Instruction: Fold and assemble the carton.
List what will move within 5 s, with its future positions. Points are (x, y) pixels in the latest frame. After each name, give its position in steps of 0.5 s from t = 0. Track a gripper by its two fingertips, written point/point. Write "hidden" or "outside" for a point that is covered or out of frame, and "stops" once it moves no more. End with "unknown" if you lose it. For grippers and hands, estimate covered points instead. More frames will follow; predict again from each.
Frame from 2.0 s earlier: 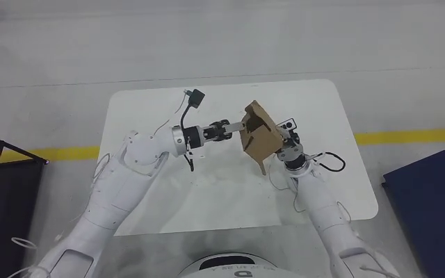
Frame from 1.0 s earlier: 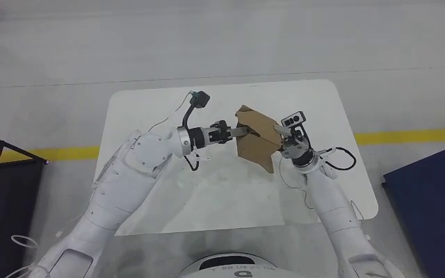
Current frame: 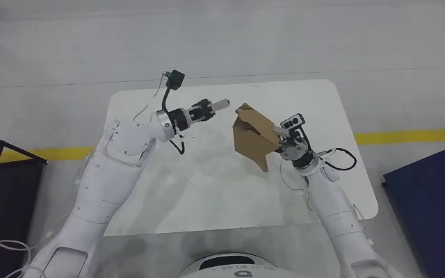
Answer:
robot's left gripper: (211, 108)/(229, 103) (228, 115)/(249, 116) (227, 112)/(252, 116) (223, 120)/(244, 132) (224, 116)/(250, 126) (225, 118)/(251, 127) (222, 111)/(245, 115) (200, 110)/(176, 81) (204, 113)/(166, 77) (218, 127)/(192, 84) (231, 133)/(211, 88)
robot's right gripper: (272, 126)/(271, 127) (274, 126)/(273, 126) (268, 127)/(267, 127) (275, 122)/(275, 123) (275, 126)/(275, 126) (274, 126)/(273, 127) (274, 126)/(273, 126) (272, 122)/(272, 122) (270, 122)/(269, 123) (267, 130)/(267, 130) (265, 132)/(264, 133)

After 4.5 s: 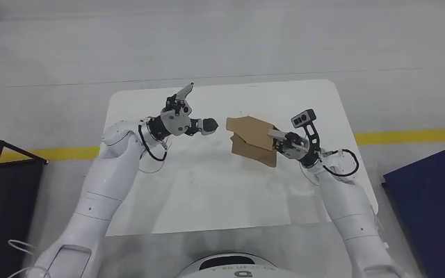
brown cardboard carton: (254, 141) (254, 143) (254, 145) (254, 147) (256, 148) (258, 148) (256, 148) (260, 149) stops
robot's left gripper: (218, 127)/(192, 84) (231, 133)/(211, 88) (232, 139)/(212, 96) (243, 145)/(235, 109) (242, 136)/(242, 136) (234, 143)/(239, 133) (224, 155)/(239, 135) (231, 159)/(247, 142) (235, 160)/(251, 145) (216, 142)/(224, 118) (214, 146)/(217, 119)
robot's right gripper: (267, 130)/(267, 130) (265, 132)/(264, 133) (264, 134)/(264, 135) (267, 137)/(267, 138) (271, 137)/(270, 137) (271, 137)/(271, 138) (268, 137)/(267, 137) (268, 136)/(268, 136) (268, 136)/(268, 136) (274, 133)/(273, 133) (261, 140)/(261, 140)

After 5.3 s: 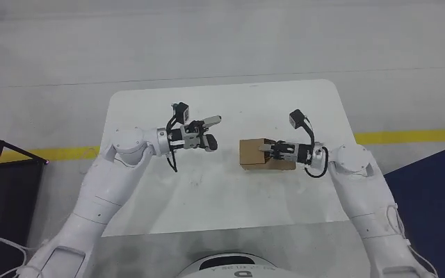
brown cardboard carton: (261, 154) (267, 154) (272, 154) (270, 161) (271, 167) (267, 167) (261, 166) (255, 165) (247, 163) stops
robot's left gripper: (216, 143)/(220, 117) (205, 131)/(205, 107) (204, 129)/(203, 105) (205, 127)/(203, 102) (204, 128)/(202, 103) (216, 138)/(218, 114) (240, 150)/(247, 125) (222, 133)/(223, 108) (212, 133)/(210, 108) (208, 132)/(204, 107) (204, 133)/(198, 109)
robot's right gripper: (257, 147)/(257, 147) (259, 156)/(260, 156) (259, 162)/(259, 161) (252, 175)/(275, 149) (249, 159)/(275, 137) (298, 142)/(304, 141) (282, 170)/(287, 173) (256, 179)/(259, 178) (271, 156)/(267, 153) (240, 195)/(242, 157) (227, 205)/(232, 168)

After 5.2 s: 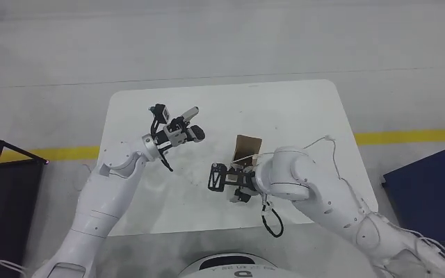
brown cardboard carton: (244, 162) (236, 158) (239, 160) (238, 159) (238, 159) (238, 159) (238, 159) (237, 158) (235, 158) stops
robot's left gripper: (203, 132)/(197, 108) (199, 130)/(192, 106) (200, 130)/(192, 106) (200, 130)/(192, 106) (200, 130)/(191, 107) (199, 130)/(191, 108) (196, 130)/(187, 108) (195, 129)/(186, 107) (198, 131)/(189, 107) (218, 142)/(210, 116) (225, 147)/(224, 122)
robot's right gripper: (232, 205)/(237, 165) (234, 199)/(239, 167) (233, 191)/(241, 158) (230, 192)/(237, 161) (230, 191)/(235, 166) (230, 192)/(236, 163) (229, 191)/(236, 163) (229, 187)/(234, 165) (217, 175)/(225, 153) (252, 158)/(266, 145) (239, 164)/(256, 147)

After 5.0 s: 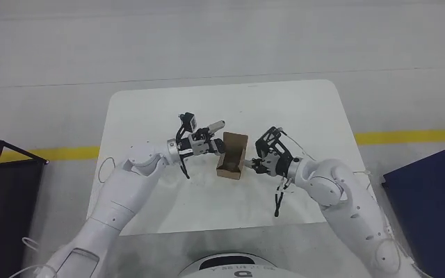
brown cardboard carton: (232, 158) (232, 160) (233, 159) (232, 158) (239, 152) (246, 151) (245, 152) stops
robot's left gripper: (225, 147)/(224, 122) (228, 152)/(230, 129) (228, 154)/(233, 132) (228, 152)/(233, 131) (216, 139)/(216, 118) (225, 149)/(229, 128) (231, 149)/(235, 127) (230, 148)/(234, 126) (221, 139)/(220, 116) (227, 143)/(228, 121) (229, 146)/(232, 124)
robot's right gripper: (239, 164)/(256, 147) (235, 167)/(254, 149) (234, 166)/(252, 148) (237, 154)/(242, 149) (255, 141)/(256, 141) (246, 155)/(270, 139) (245, 154)/(263, 140) (235, 162)/(251, 146) stops

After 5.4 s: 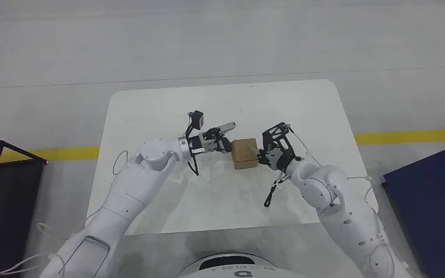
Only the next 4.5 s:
brown cardboard carton: (245, 154) (246, 154) (244, 154) (244, 153) (243, 152) (243, 150) (244, 148) (246, 147) (248, 145) (256, 143)
robot's left gripper: (230, 145)/(235, 124) (232, 147)/(238, 126) (234, 145)/(239, 123) (233, 146)/(240, 124) (233, 142)/(239, 121) (233, 140)/(238, 119) (234, 139)/(239, 117) (221, 135)/(218, 110) (227, 140)/(226, 114) (227, 140)/(226, 114)
robot's right gripper: (247, 150)/(264, 140) (243, 154)/(258, 146) (241, 155)/(254, 148) (240, 155)/(254, 148) (240, 154)/(254, 146) (238, 154)/(256, 144) (236, 154)/(259, 139) (226, 152)/(254, 134) (228, 144)/(257, 129) (247, 140)/(265, 133)

